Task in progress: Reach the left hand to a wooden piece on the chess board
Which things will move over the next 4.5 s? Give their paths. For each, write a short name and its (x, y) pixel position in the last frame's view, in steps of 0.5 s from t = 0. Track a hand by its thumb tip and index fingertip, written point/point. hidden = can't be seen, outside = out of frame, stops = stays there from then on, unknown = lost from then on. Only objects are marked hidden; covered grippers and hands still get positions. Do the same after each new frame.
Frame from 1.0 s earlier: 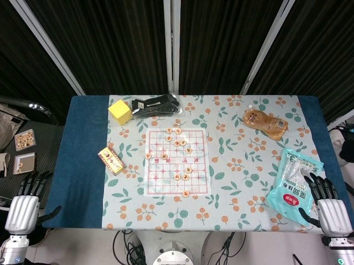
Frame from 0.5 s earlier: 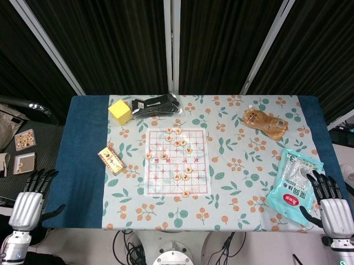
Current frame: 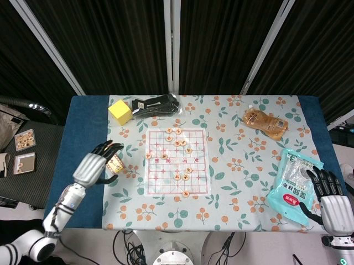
left robot hand: (117, 176)/(123, 146) (158, 167)/(165, 143) (161, 164)/(167, 147) (160, 162)/(164, 149) (161, 163)/(164, 152) (163, 163)/(165, 154) (164, 161)/(165, 154) (163, 157)/(164, 150) (162, 155)/(164, 147) (163, 153)/(169, 135)
right robot hand: (300, 203)/(308, 171) (302, 201)/(310, 169) (305, 201)/(314, 169) stops

